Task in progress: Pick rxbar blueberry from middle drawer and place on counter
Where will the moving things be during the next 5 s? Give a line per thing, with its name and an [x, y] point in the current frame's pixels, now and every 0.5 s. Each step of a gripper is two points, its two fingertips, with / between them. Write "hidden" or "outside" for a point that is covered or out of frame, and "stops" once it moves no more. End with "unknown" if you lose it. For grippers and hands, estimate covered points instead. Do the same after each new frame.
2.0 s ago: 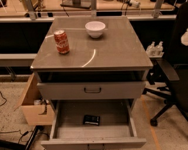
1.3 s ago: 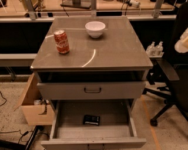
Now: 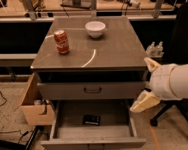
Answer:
robot gripper: [145, 59]/[131, 110] [137, 75]/[126, 122] [134, 81]/[124, 125] [131, 86]/[121, 126] [127, 96]/[117, 131] [121, 104]/[113, 135] [115, 109]/[107, 139] [112, 108]/[105, 137] [104, 105]/[99, 134] [97, 104]/[94, 132] [95, 105]/[91, 133]

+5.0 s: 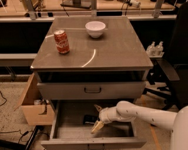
blue rxbar snack bar: [91, 120] [91, 120] [91, 120] [91, 120] [91, 120] [92, 122] [92, 122] [97, 123] [101, 123] [109, 122] [119, 119]
robot gripper: [95, 105]/[91, 133] [94, 106]/[91, 134] [93, 106]/[91, 134] [91, 110]/[90, 131] [90, 111]/[89, 129] [88, 116]/[87, 125] [88, 116]/[87, 125] [93, 116]/[92, 126] [98, 117]/[96, 126] [106, 115]/[104, 125] [115, 112]/[113, 122]

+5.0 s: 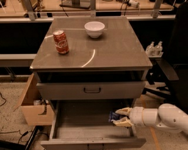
blue rxbar snack bar: [119, 119] [127, 114] [131, 110] [133, 106] [135, 101] [140, 91] [141, 76] [138, 63] [133, 51] [129, 47] [129, 46]
robot gripper: [115, 112]/[113, 122] [124, 106]/[122, 117] [128, 102]/[125, 112] [130, 97]/[127, 107] [132, 93]/[128, 103] [136, 82]/[132, 93] [137, 68]/[134, 79] [134, 55]/[130, 65] [129, 44]/[126, 53] [124, 40]/[122, 49] [125, 39]/[122, 47]

